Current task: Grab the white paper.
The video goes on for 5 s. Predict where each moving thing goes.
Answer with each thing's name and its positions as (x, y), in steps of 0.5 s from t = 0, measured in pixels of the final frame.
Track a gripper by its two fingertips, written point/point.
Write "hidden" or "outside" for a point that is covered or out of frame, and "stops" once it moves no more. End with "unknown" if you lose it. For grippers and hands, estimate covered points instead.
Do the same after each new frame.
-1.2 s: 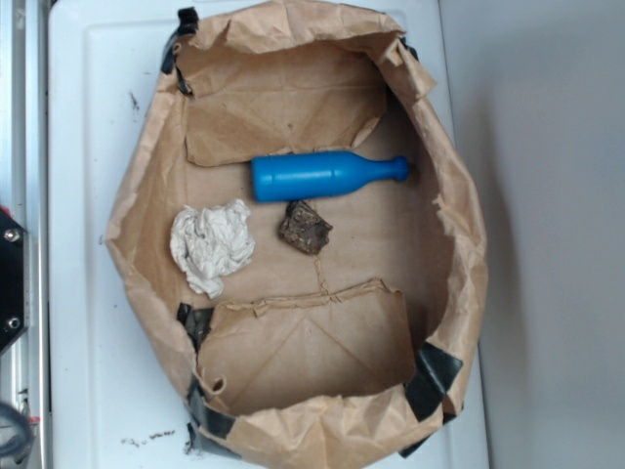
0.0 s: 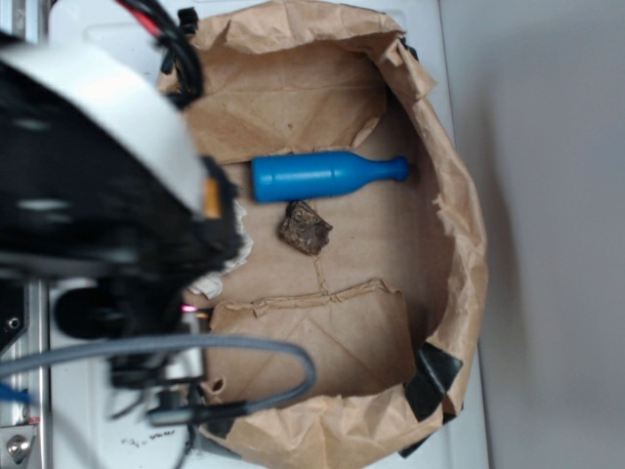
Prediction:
robot's right gripper: (171, 207)/(173, 337) (244, 184)/(254, 282) (159, 233)/(163, 321) (145, 267)/(148, 340) (133, 264)/(132, 320) (128, 216)/(127, 306) (275, 157)/(292, 258) (268, 199)/(276, 291) (271, 258)/(272, 331) (272, 284)/(271, 324) (250, 223)/(252, 310)

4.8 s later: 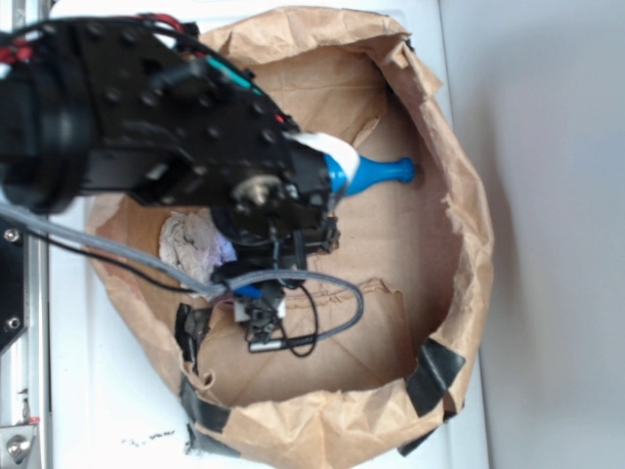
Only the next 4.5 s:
robot's right gripper: (262, 245)/(263, 312) (234, 184)/(240, 279) (222, 180)/(225, 270) (218, 201)/(214, 281) (220, 194)/(221, 230) (227, 171)/(228, 211) (222, 150)/(215, 235) (216, 168)/(206, 254) (207, 231)/(189, 312) (208, 238)/(194, 301)

